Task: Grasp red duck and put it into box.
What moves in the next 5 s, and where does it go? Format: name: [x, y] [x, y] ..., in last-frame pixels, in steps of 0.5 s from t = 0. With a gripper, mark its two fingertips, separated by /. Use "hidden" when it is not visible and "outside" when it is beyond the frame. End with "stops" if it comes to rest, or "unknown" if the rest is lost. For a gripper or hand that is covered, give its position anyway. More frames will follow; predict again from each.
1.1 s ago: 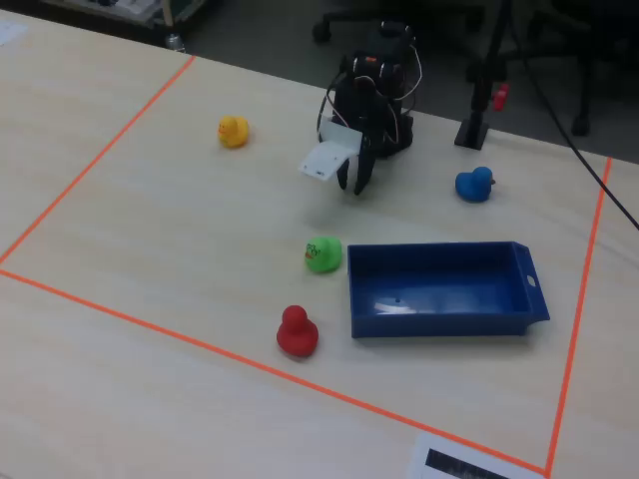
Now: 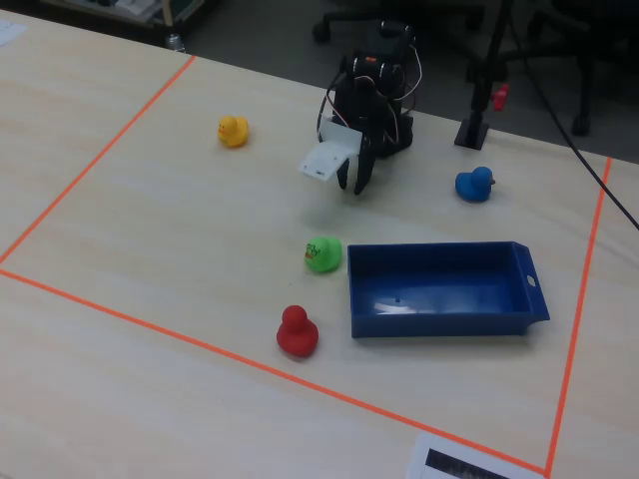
red rubber duck: [298, 332] [298, 332] [298, 332] [298, 332] [298, 332] [298, 332] [298, 332] [298, 332] [293, 330] [288, 328] [286, 296]
black robot gripper: [343, 190]/[357, 195] [343, 190]/[357, 195] [343, 190]/[357, 195] [343, 190]/[357, 195] [340, 185]/[359, 191] [323, 176]/[364, 186] [309, 231]/[353, 245] [294, 285]/[342, 305] [284, 305]/[321, 321] [275, 317]/[297, 328] [273, 291]/[285, 301]

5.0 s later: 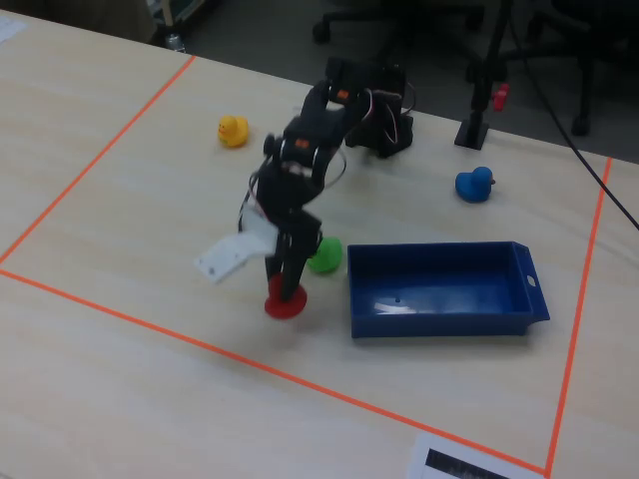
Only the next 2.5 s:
red rubber duck: [286, 296] [428, 222] [450, 272] [442, 284] stops
black robot gripper: [273, 291]/[285, 301] [413, 219]/[429, 225] [434, 256]/[464, 257] [375, 213]/[386, 216] [309, 158]/[316, 160] [323, 186]/[330, 189]

